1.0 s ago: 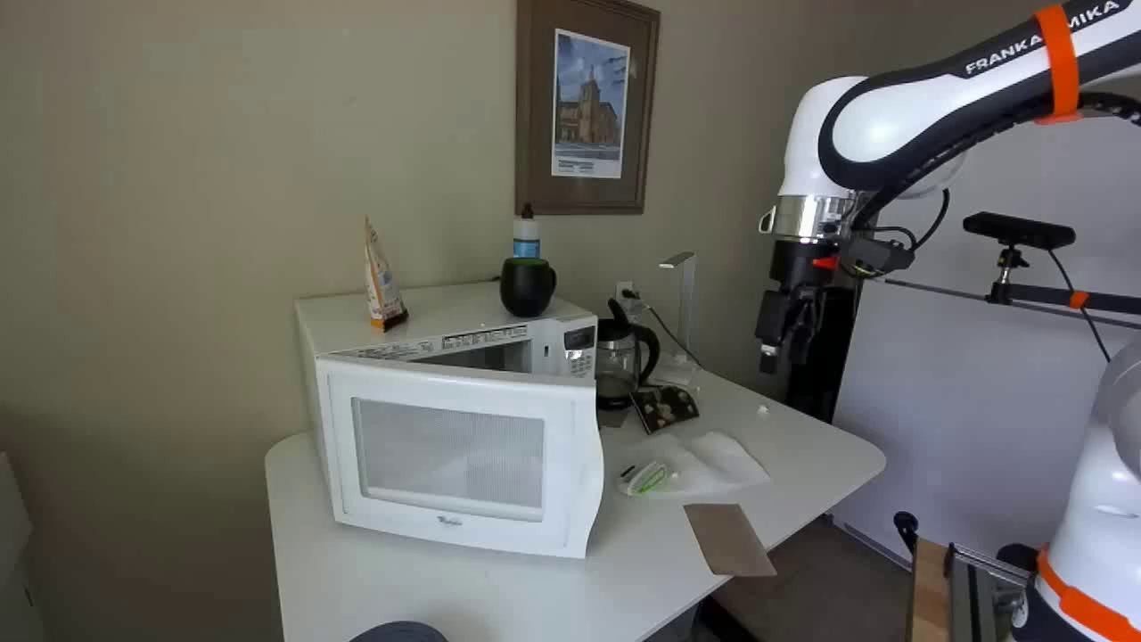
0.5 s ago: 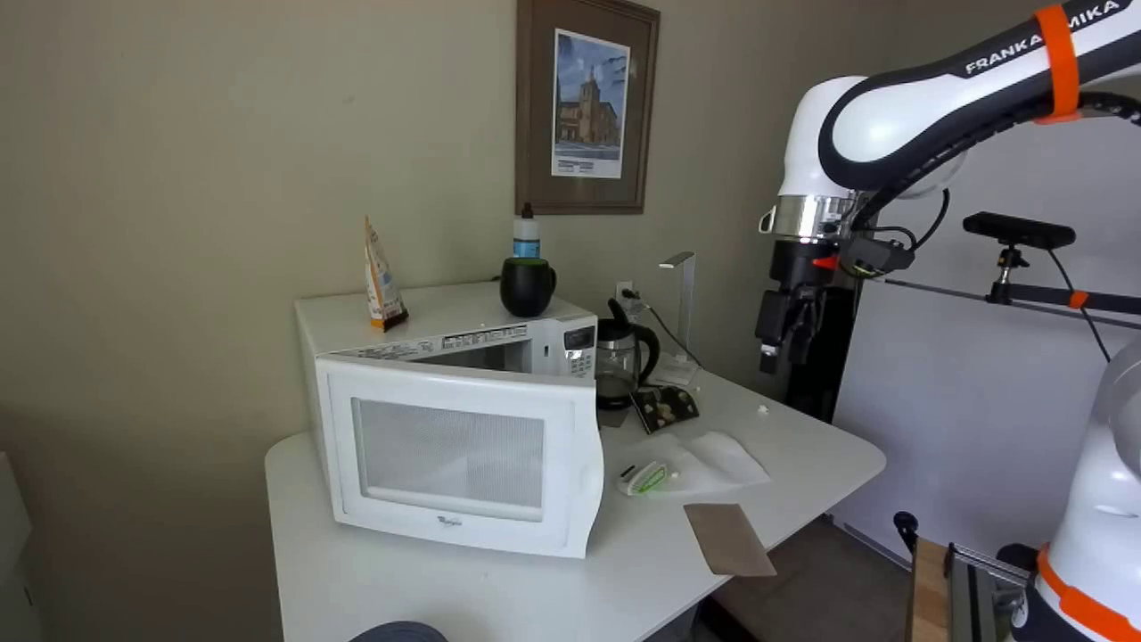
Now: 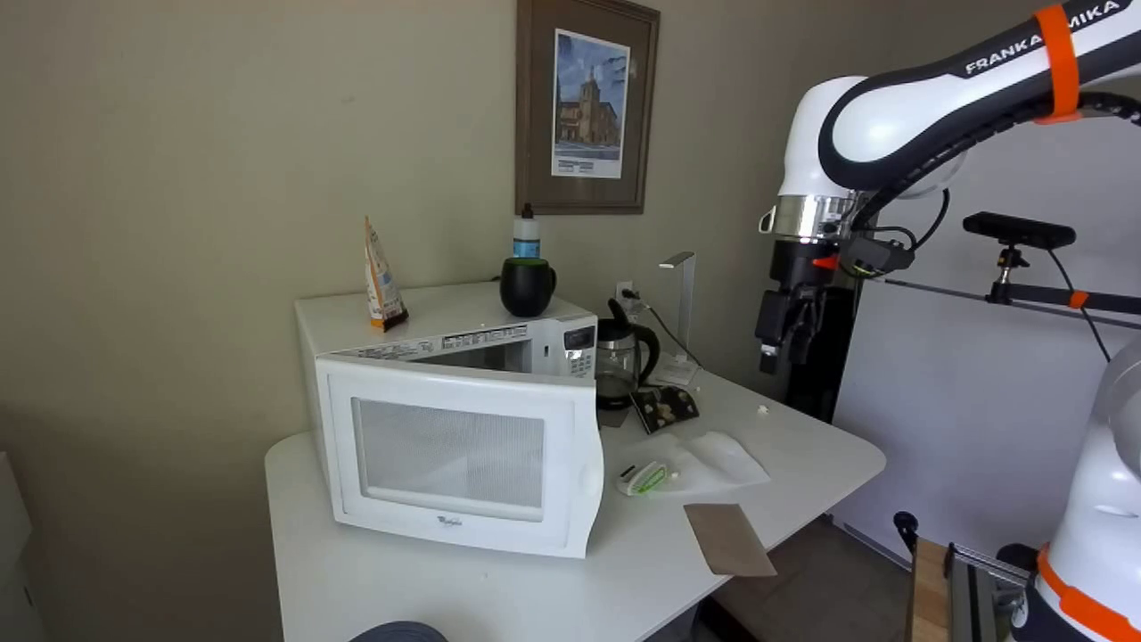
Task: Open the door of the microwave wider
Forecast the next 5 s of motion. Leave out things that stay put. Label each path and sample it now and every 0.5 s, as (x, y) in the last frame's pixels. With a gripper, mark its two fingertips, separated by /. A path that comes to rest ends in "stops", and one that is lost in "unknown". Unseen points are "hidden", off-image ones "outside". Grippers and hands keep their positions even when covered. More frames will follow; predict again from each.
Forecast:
white microwave door: (462, 455) (462, 455) (462, 455) (462, 455) (462, 455) (462, 455) (458, 463) (451, 476) (444, 489) (432, 500) (424, 505)
gripper: (795, 363)/(770, 374) (795, 363)/(770, 374) (795, 364)/(770, 375) (725, 381)/(691, 376) (657, 368)/(622, 350) (602, 368)/(590, 361) (577, 388)/(576, 388) (566, 408)/(566, 408) (558, 420)/(558, 420) (552, 432)/(552, 432) (528, 447)/(528, 446)

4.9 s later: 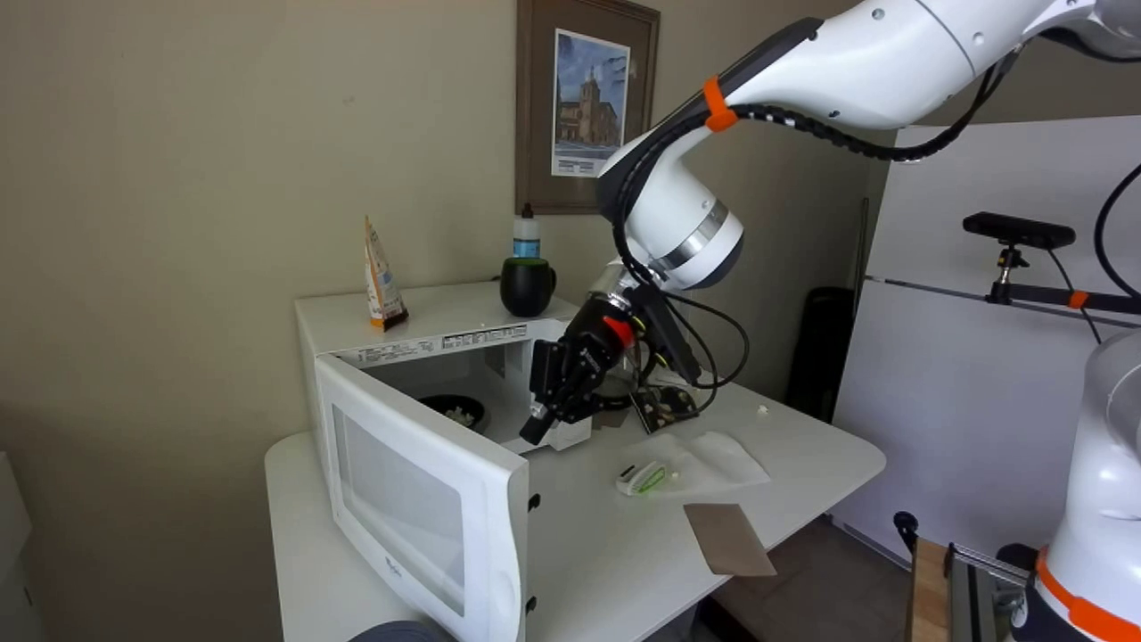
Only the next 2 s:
gripper: (532, 445)/(531, 445) (512, 459)/(511, 458) (504, 458)/(504, 458) (567, 382)/(554, 376) (668, 322)/(636, 326)

